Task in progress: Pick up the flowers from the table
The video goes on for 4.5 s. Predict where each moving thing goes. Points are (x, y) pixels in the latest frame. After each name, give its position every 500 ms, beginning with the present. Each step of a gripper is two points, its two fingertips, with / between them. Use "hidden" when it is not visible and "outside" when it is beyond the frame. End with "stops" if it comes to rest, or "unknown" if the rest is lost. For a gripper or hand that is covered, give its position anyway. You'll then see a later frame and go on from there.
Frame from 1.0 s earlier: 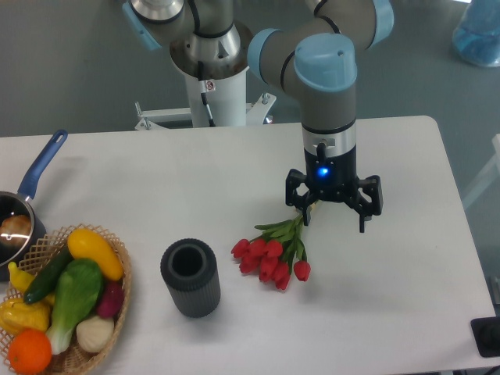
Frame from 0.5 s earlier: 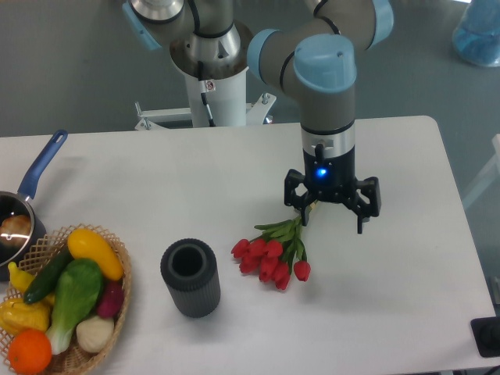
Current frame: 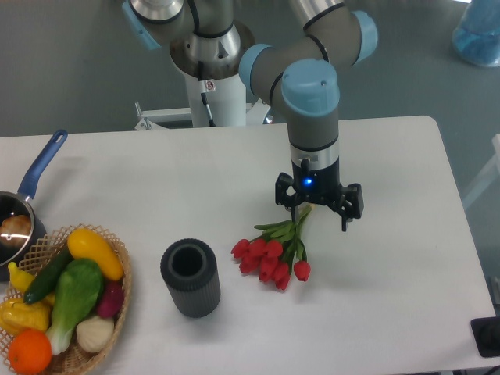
red tulip bouquet: (281, 237) (281, 237) (281, 237) (281, 237) (281, 237) (281, 237) (281, 237) (281, 239) (294, 254) (311, 273)
gripper: (344, 227)/(298, 220) (325, 212)/(289, 194) (323, 208)/(288, 189) (318, 219)/(285, 198) (316, 221)/(283, 200) (316, 223)/(284, 202) (309, 226)/(288, 211) (303, 223)/(296, 219) (304, 225)/(298, 221) (330, 251)/(322, 247)

